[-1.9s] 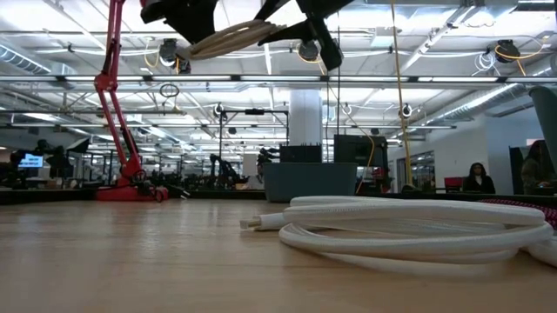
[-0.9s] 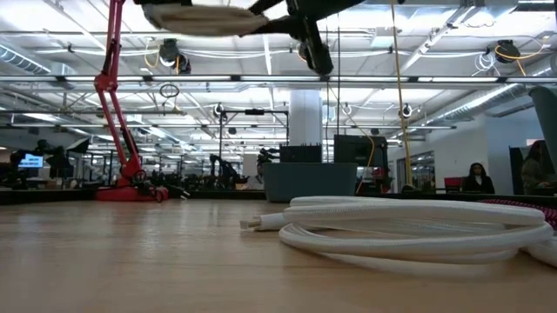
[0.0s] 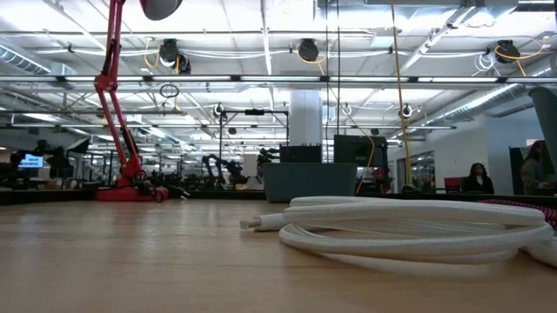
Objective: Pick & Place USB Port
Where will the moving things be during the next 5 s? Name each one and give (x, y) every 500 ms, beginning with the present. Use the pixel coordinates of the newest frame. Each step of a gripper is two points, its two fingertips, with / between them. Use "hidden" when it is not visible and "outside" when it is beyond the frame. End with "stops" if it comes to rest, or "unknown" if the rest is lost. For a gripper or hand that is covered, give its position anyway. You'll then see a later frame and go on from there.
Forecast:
robot's left gripper: outside outside outside outside outside (118, 18)/outside (123, 15)/outside (113, 8)/outside stops

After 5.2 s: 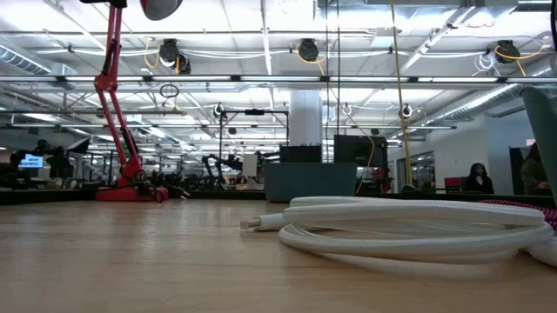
pink and black braided cable: (520, 215) (520, 215) (520, 215) (520, 215) (520, 215) (520, 215) (520, 215) (520, 215) (519, 215) (455, 180) (324, 158)
robot's left gripper: (122, 6)/outside outside outside outside (284, 9)/outside (283, 8)/outside (283, 7)/outside (282, 1)/outside outside (280, 4)/outside (222, 74)/(234, 66)
robot's right gripper: outside outside outside (397, 39)/(401, 50) (453, 70)/(458, 82) (488, 136)/(491, 143) (495, 146)/(498, 154) (502, 175)/(504, 180) (501, 197)/(503, 199) (440, 166)/(440, 166) (331, 20)/(331, 20)

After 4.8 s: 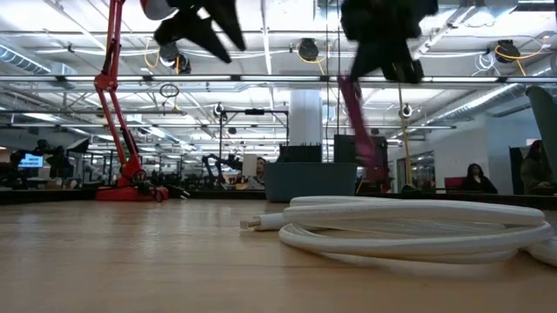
pink and black braided cable: (361, 129) (267, 203) (267, 203) (267, 203) (267, 203) (267, 203) (267, 203) (267, 203) (267, 203) (264, 203) (257, 200)
robot's left gripper: (237, 58)/(250, 46) (251, 36)/(263, 25) (242, 55)/(253, 45) (253, 145)/(269, 134) (258, 159)/(271, 154) (288, 139)/(278, 140) (272, 161)/(256, 163) (277, 172)/(260, 175) (275, 187)/(259, 190) (259, 201)/(242, 203) (251, 207)/(246, 208)
robot's right gripper: (360, 78)/(360, 78) outside outside (401, 43)/(401, 43) (413, 44)/(413, 44) stops

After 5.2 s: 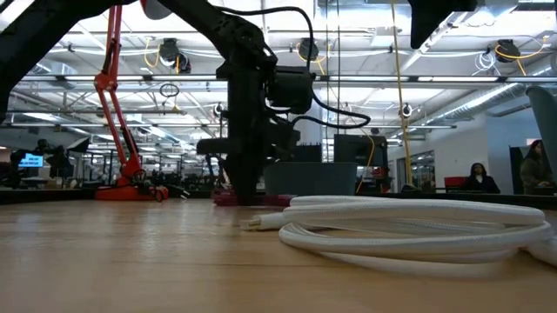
pink and black braided cable: (253, 199) (270, 170) (286, 141) (300, 147) (305, 159) (305, 163) hidden hidden hidden hidden hidden
blue-grey plastic bin: (310, 182) (310, 182) (310, 182) (310, 182) (310, 182) (309, 182) (303, 182) (292, 182) stops
robot's left gripper: (245, 204)/(243, 204) (274, 119)/(274, 120) (278, 138)/(278, 138) (314, 137)/(314, 137) (313, 158)/(313, 158) (301, 168)/(302, 168) (287, 189)/(287, 189) (282, 189)/(282, 190) (283, 188)/(284, 190) (291, 145)/(293, 146) (304, 92)/(305, 88)
robot's right gripper: (416, 45)/(416, 45) (421, 41)/(421, 41) (414, 41)/(414, 41) (411, 57)/(411, 57) (414, 52)/(414, 52) (414, 51)/(414, 51) (412, 51)/(412, 51) (410, 52)/(410, 52) (411, 52)/(411, 52) (410, 52)/(410, 52) (419, 48)/(419, 48)

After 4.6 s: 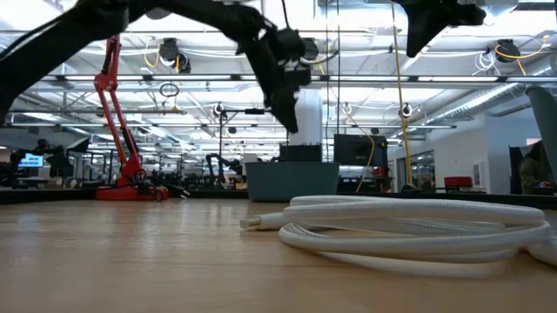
white coiled HDMI cable: (411, 230) (411, 230) (411, 230) (411, 230) (410, 229) (411, 229) (422, 228) (433, 228) (443, 228) (432, 226) (361, 223)
robot's left gripper: (294, 133)/(296, 133) (304, 86)/(305, 80) (337, 35)/(346, 19) (328, 101)/(342, 88) (302, 154)/(328, 143) (266, 223)/(300, 222) (281, 220)/(318, 217) (316, 176)/(357, 164) (326, 159)/(366, 145) (314, 216)/(355, 209) (265, 214)/(271, 215)
robot's right gripper: (410, 52)/(410, 53) (428, 43)/(428, 43) outside outside outside outside outside outside stops

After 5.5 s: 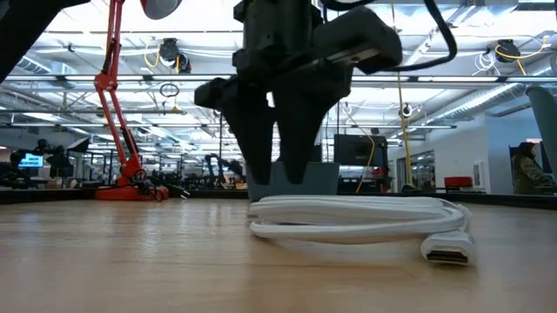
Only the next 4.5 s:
white coiled HDMI cable: (364, 223) (364, 223) (343, 163) (322, 103) (294, 23) (250, 21) (221, 4) (216, 1) (262, 37) (271, 73)
robot's left gripper: (256, 178)/(284, 177) (261, 197)/(296, 197) (253, 225)/(265, 228) (265, 138)/(269, 137) (265, 52)/(268, 50) (244, 52)/(245, 51) (221, 5)/(222, 2) (220, 8)/(221, 6) (235, 51)/(236, 50) (250, 78)/(251, 78)
robot's right gripper: outside outside outside outside outside outside outside outside (340, 30)/(359, 53) (340, 46)/(360, 65)

